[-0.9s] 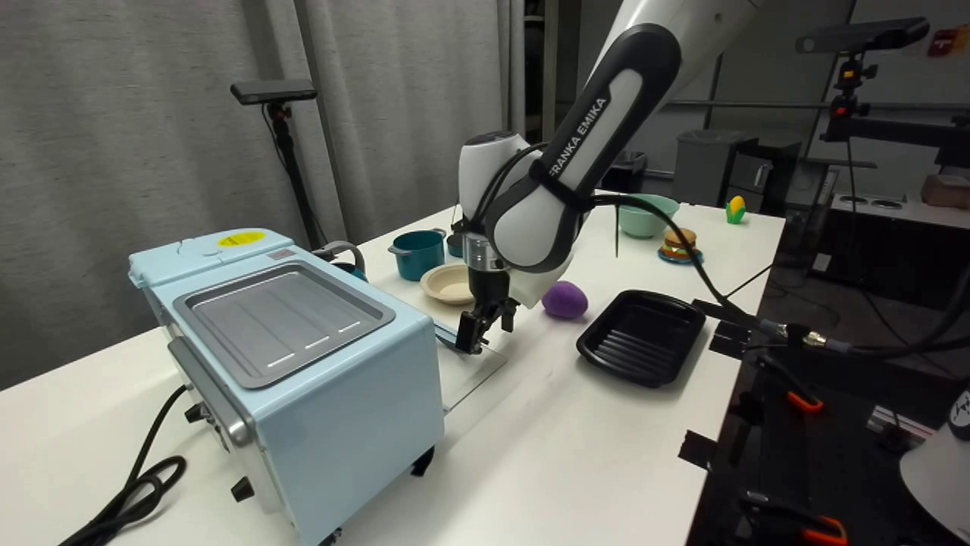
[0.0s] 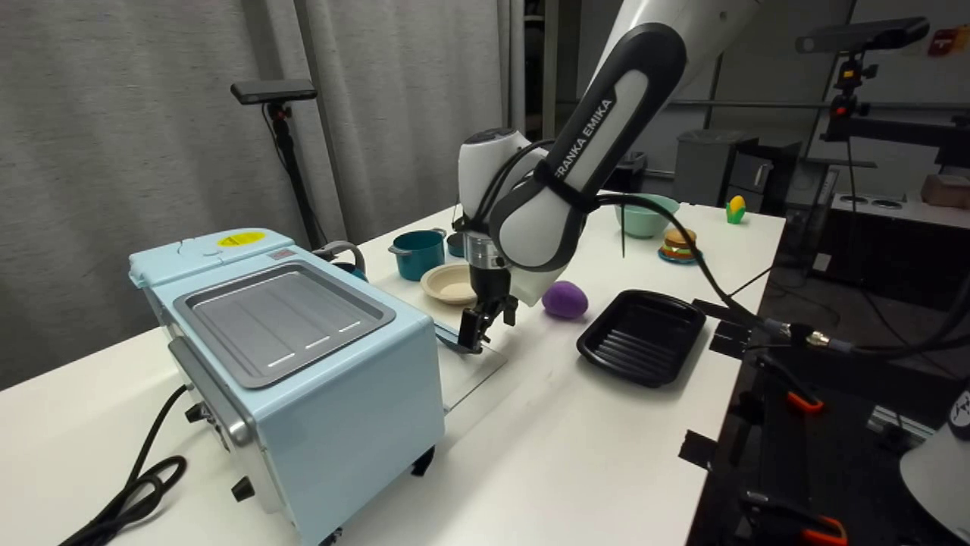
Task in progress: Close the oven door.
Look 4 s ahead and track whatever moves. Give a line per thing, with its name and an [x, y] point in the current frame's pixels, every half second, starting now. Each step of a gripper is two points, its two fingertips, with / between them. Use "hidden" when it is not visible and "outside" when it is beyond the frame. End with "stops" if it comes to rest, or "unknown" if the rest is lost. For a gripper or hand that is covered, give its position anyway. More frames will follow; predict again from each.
glass oven door with light blue handle: [432, 350] [432, 350] [432, 350] [421, 329] [382, 315] stops
gripper: [507, 323]/[482, 353] [510, 319]/[487, 353] [514, 325]/[492, 355] [525, 313]/[506, 340] [505, 282]/[485, 308] [492, 261]/[471, 287] [491, 243]/[470, 268] [499, 248]/[479, 275] [499, 247]/[479, 274]

